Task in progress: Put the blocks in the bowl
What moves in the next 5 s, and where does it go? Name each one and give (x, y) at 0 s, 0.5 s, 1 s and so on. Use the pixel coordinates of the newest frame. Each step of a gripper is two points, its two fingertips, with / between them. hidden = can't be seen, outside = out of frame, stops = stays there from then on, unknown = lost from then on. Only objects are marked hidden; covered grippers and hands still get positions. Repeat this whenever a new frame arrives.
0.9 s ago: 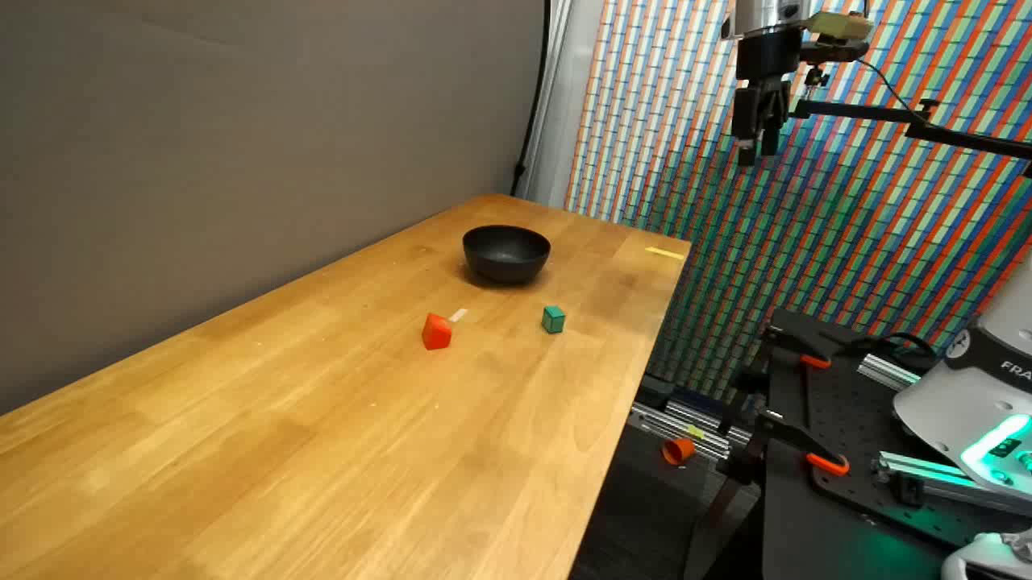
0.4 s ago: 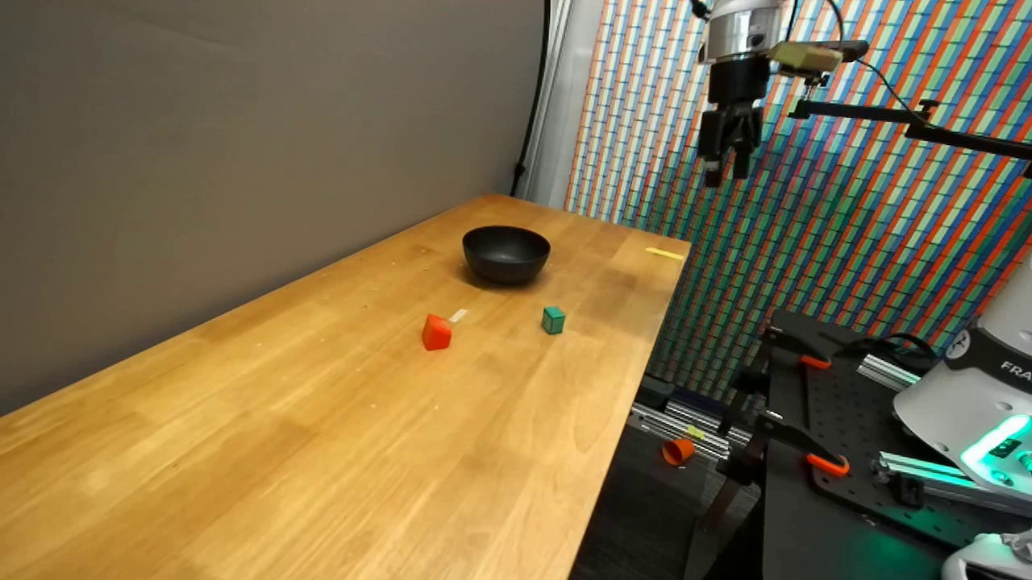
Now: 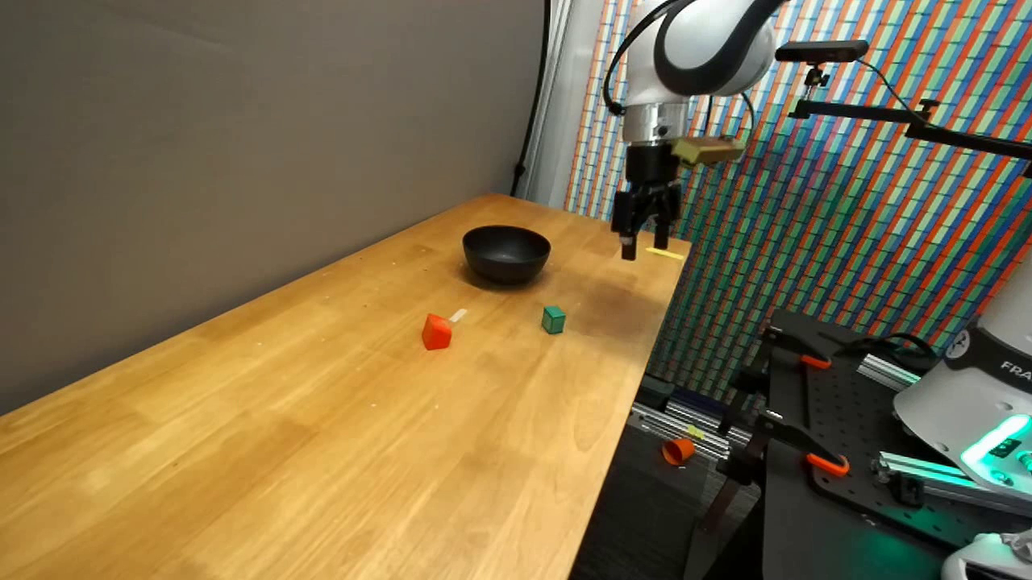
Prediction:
green block: (553, 319) (553, 319) (553, 319) (559, 317) (562, 269) (547, 243) (521, 242) (495, 258) stops
gripper: (660, 248)/(631, 259) (598, 292)/(564, 308) (578, 304)/(541, 320) (571, 320)/(554, 328) (572, 276)/(561, 282) (554, 226)/(544, 233) (537, 233)/(519, 248) (534, 248)/(501, 273) (513, 282)/(475, 305) (484, 314)/(438, 333) (466, 320)/(422, 336)

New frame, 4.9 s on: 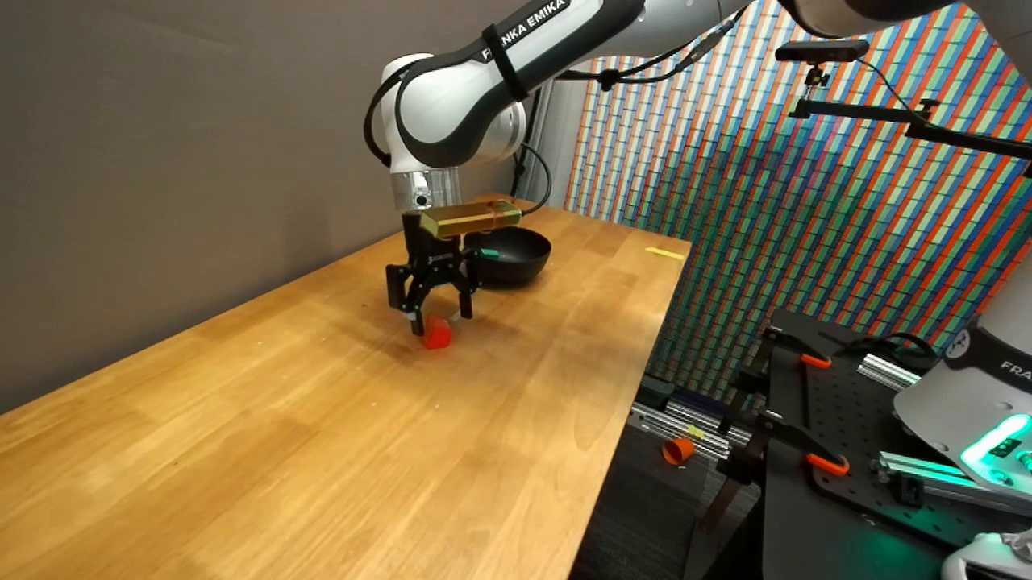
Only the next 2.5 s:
red block: (437, 332) (443, 330) (468, 269) (495, 204) (521, 263) (513, 263)
gripper: (466, 317)/(422, 334) (458, 334)/(434, 343) (462, 290)/(445, 297) (503, 206)/(487, 213) (543, 211)/(511, 226) (599, 224)/(575, 235)

